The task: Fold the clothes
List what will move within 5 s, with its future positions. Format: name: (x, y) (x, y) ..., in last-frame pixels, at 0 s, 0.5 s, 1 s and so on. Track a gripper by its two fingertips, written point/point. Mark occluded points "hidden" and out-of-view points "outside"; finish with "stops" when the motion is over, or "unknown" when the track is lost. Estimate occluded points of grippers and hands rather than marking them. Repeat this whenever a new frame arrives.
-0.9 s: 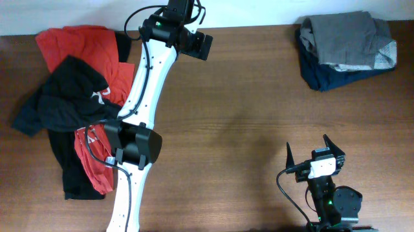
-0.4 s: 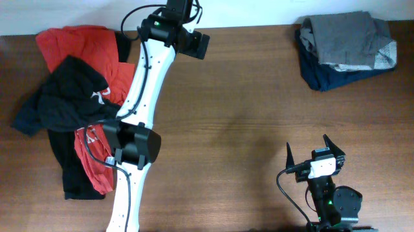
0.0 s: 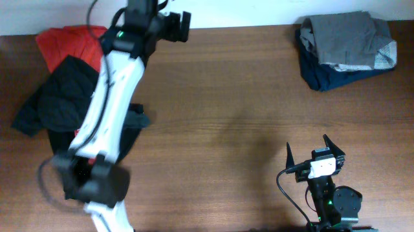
robot's left gripper: (150, 12)/(184, 20) (129, 59)/(164, 63) (115, 104)/(150, 107) (119, 133)/(154, 137) (114, 142)/(150, 146) (111, 147)/(147, 149) stops

